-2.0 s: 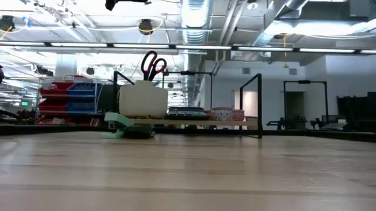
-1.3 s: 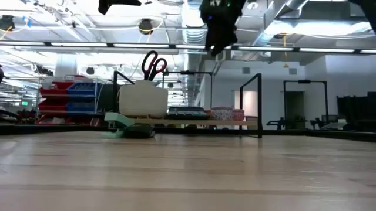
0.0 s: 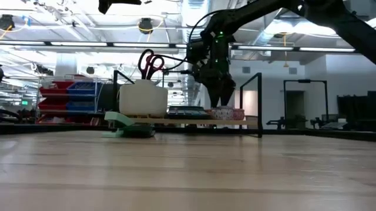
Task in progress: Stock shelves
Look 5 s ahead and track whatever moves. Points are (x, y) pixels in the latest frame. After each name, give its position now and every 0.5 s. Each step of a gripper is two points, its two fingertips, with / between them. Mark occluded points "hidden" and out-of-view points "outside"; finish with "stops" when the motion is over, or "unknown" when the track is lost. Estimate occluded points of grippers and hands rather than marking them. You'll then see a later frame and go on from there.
white and purple floral tin: (222, 114) (222, 114) (222, 114) (222, 114) (218, 113) (216, 113) (212, 114) (211, 114) (211, 114) (213, 114) (217, 114)
black calculator: (187, 113) (187, 113) (187, 113) (187, 113) (186, 113) (185, 113) (180, 113) stops
right gripper: (214, 108)/(223, 108) (216, 112)/(226, 111) (219, 116)/(229, 114) (221, 120)/(231, 116) (225, 109)/(230, 109) (221, 105)/(230, 109) (216, 107)/(226, 110) (213, 105)/(223, 106) (210, 102)/(215, 102) (211, 104)/(214, 104) (217, 105)/(219, 105)

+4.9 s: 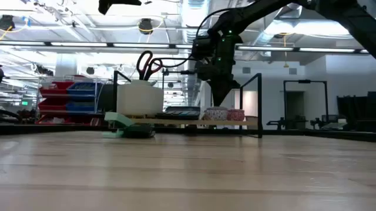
white and purple floral tin: (216, 114) (219, 114) (219, 114) (219, 114) (224, 113) (225, 113) (222, 102) (218, 90) (175, 56) (135, 55) (83, 122)
red and black scissors: (145, 76) (133, 76) (130, 76) (129, 76) (129, 76) (129, 76) (129, 76) (129, 76) (129, 76) (129, 76) hidden
left gripper: (141, 4)/(140, 2) (141, 4)/(140, 2) (140, 4)/(139, 2) (118, 16)/(122, 11) (107, 28)/(114, 23) (113, 25)/(120, 19) (117, 21)/(123, 15) (121, 18)/(126, 10) outside outside outside
right gripper: (216, 107)/(219, 107) (219, 97)/(222, 98) (214, 95)/(225, 99) (213, 105)/(226, 107) (211, 110)/(224, 111) (221, 118)/(237, 114) (218, 107)/(234, 102) (216, 97)/(230, 90) (167, 56)/(181, 72) (112, 49)/(143, 81) (40, 127)/(105, 151)

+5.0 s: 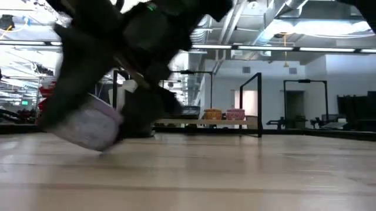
white and purple floral tin: (83, 122) (49, 133) (52, 134) stops
red and black scissors: hidden hidden hidden (129, 76) (129, 76) (129, 76) (130, 76) (135, 76) (142, 76) (147, 76) (147, 76)
white desk organizer: (134, 100) (134, 100) (134, 100) (134, 100) (134, 100) (134, 100) (134, 100) (135, 100) (140, 100) (144, 100) (144, 100)
left gripper: outside outside outside (92, 44)/(97, 40) (91, 74)/(94, 73) (100, 89)/(102, 88) (99, 97)/(102, 96) (107, 98)/(109, 97) (113, 97)/(115, 95) (119, 90)/(121, 88) (120, 61)/(121, 59)
right gripper: (40, 127)/(105, 151) (0, 117)/(82, 135) (116, 44)/(154, 57) (185, 0)/(197, 11) outside outside (214, 1)/(221, 9) (213, 5)/(219, 12) (213, 5)/(218, 12) (212, 6)/(218, 13) (212, 11)/(218, 18)

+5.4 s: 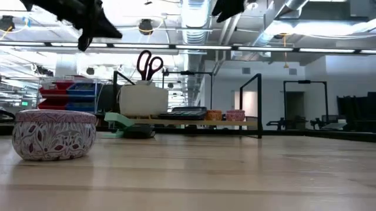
orange patterned tin: (213, 115) (213, 115) (213, 115) (213, 115) (213, 115) (213, 115) (213, 115) (217, 113) (211, 80) (195, 51) (156, 64)
left gripper: (120, 38)/(122, 36) (135, 29)/(136, 26) (149, 20)/(151, 17) (152, 20)/(154, 17) (153, 22)/(155, 19) (154, 25)/(156, 22) (154, 25)/(156, 22) (154, 26)/(156, 23) (155, 24)/(157, 21) (151, 22)/(154, 19) (130, 22)/(133, 19)
right gripper: (212, 16)/(218, 22) (212, 53)/(216, 55) (213, 90)/(215, 88) (212, 102)/(214, 99) (212, 107)/(213, 104) (211, 112)/(213, 109) (212, 118)/(215, 115) (214, 119)/(219, 115) (207, 84)/(215, 81) (188, 53)/(202, 52) (146, 66)/(166, 65)

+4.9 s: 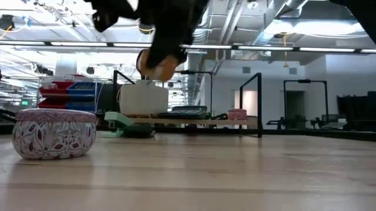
orange patterned tin: (158, 66) (146, 55) (135, 80) (124, 106) (114, 121) (104, 130) stops
left gripper: (136, 19)/(139, 16) (107, 34)/(110, 32) (104, 23)/(106, 21) (101, 13)/(103, 10) (100, 9)/(102, 6) (101, 10)/(103, 7) (108, 9)/(109, 6) (122, 10)/(124, 7) (131, 13)/(133, 9) stops
right gripper: (148, 68)/(168, 67) (136, 56)/(156, 59) (125, 85)/(146, 82) (115, 114)/(136, 106) (103, 107)/(122, 106) (90, 76)/(106, 91) (168, 46)/(177, 56) (210, 55)/(215, 57) (223, 90)/(226, 89) (228, 107)/(230, 105) (230, 110)/(233, 108)

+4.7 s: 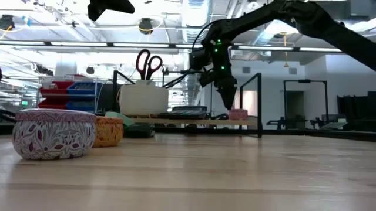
pink patterned tin: (238, 115) (238, 115) (239, 115) (239, 115) (240, 115) (239, 114) (232, 107) (217, 81) (195, 64) (137, 76) (80, 89)
right gripper: (229, 110)/(231, 108) (232, 110)/(234, 108) (235, 111)/(237, 109) (239, 116)/(241, 113) (241, 118)/(242, 115) (241, 120)/(242, 116) (234, 113)/(236, 109) (219, 85)/(221, 85) (193, 63)/(201, 74) (124, 56)/(155, 104) (55, 49)/(110, 133)

